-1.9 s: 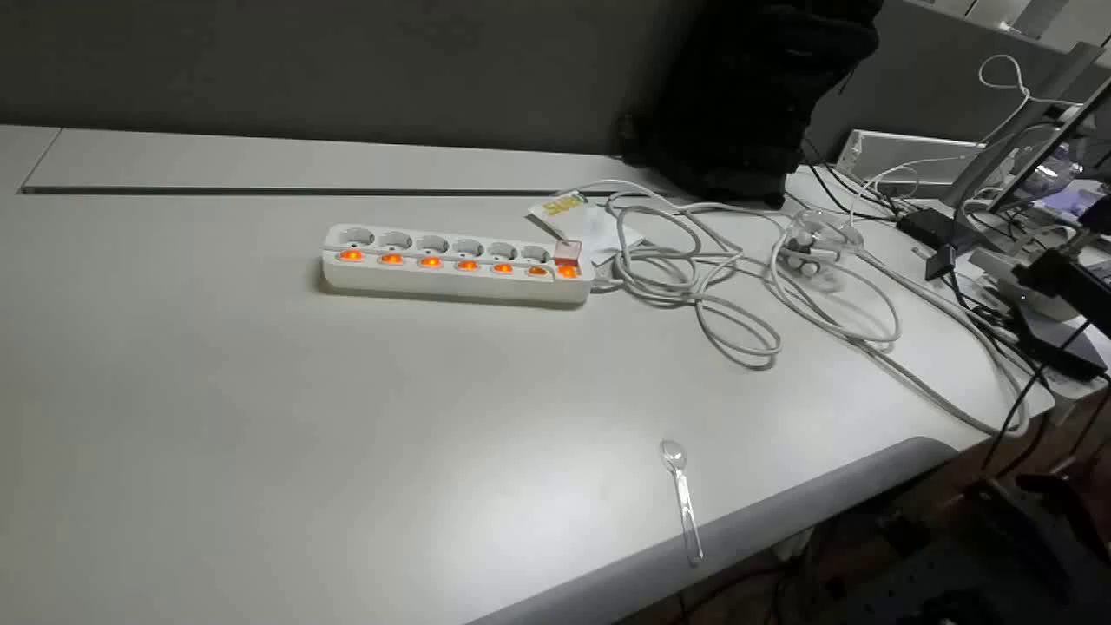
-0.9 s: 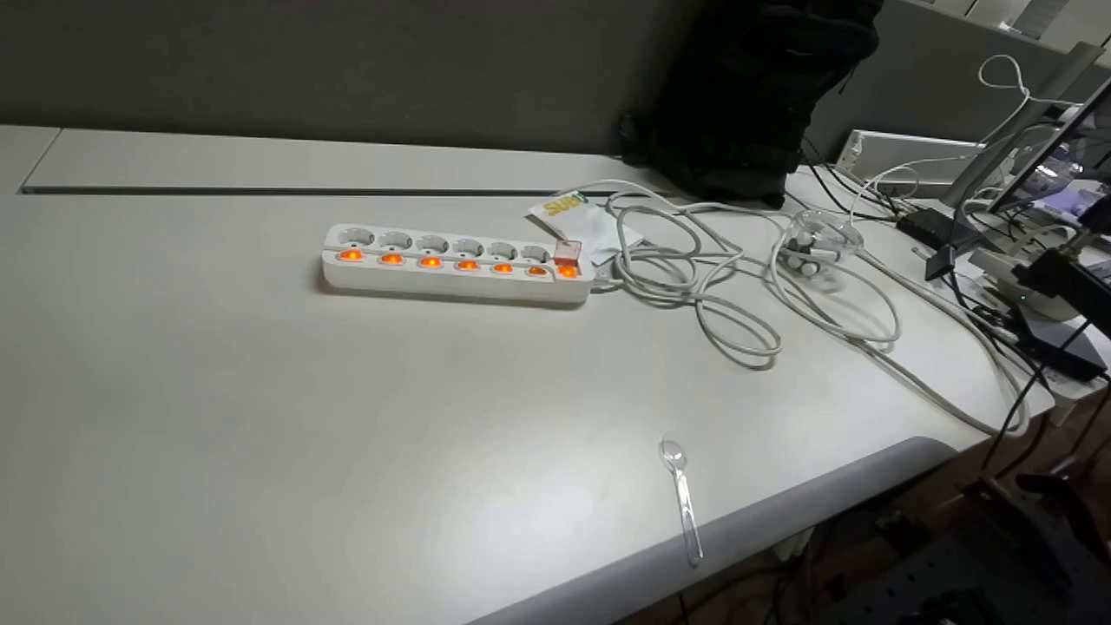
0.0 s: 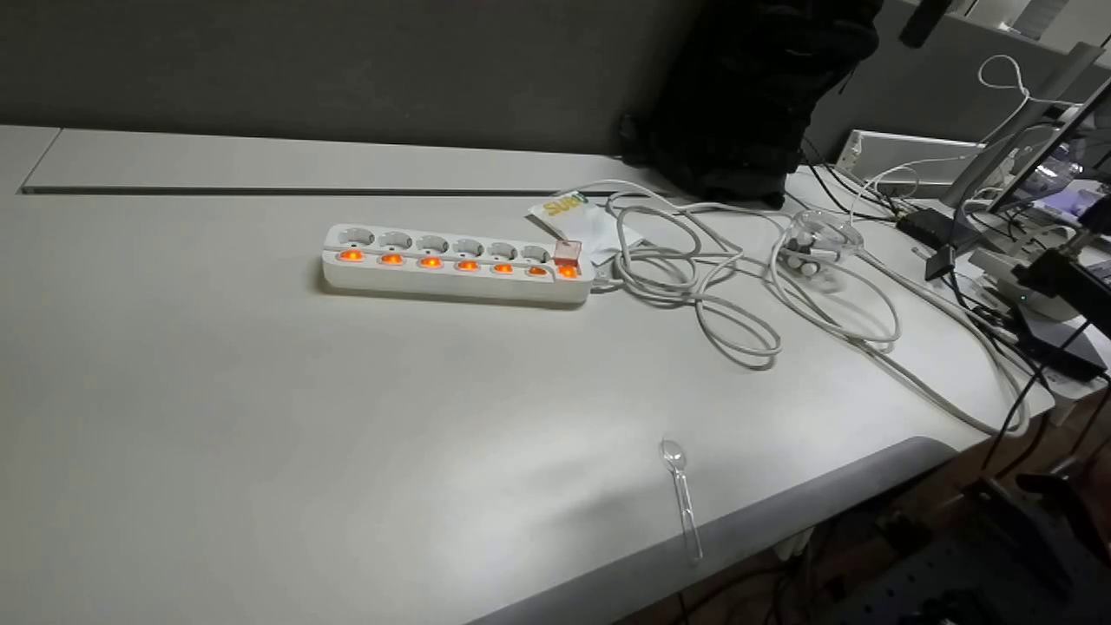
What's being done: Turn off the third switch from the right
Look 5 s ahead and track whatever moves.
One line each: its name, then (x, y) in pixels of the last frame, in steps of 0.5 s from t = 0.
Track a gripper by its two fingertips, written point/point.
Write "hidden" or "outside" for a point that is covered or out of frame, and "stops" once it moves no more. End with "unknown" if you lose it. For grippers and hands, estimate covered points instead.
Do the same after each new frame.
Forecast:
gripper: (906, 36)/(821, 25) (735, 108)/(704, 105) (634, 161)/(633, 161) (590, 196)/(589, 196) (591, 196)/(590, 196) (573, 241)/(572, 241) (539, 252)/(538, 252) (509, 258)/(509, 258) stops

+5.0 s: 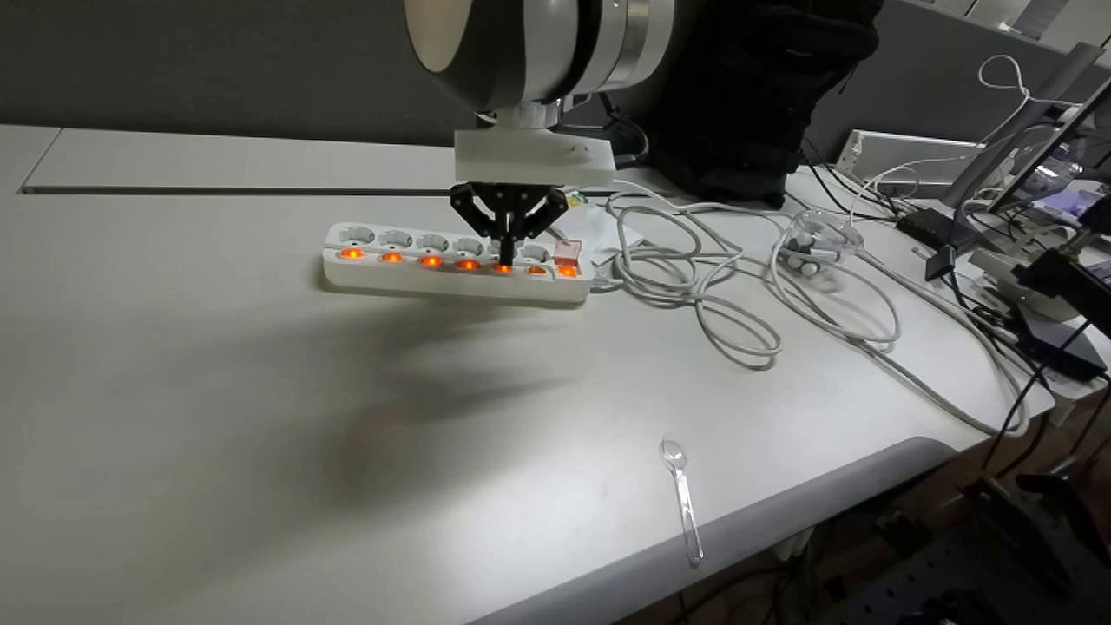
gripper: (505, 263)/(504, 263) (505, 264)/(504, 263) (504, 264)/(504, 264) (505, 265)/(504, 265) (505, 265)/(505, 265) (508, 267)/(507, 267) (514, 276)/(514, 275) (515, 276)/(514, 276) (514, 272)/(513, 272) (528, 270)/(527, 270) (525, 278)/(524, 278)

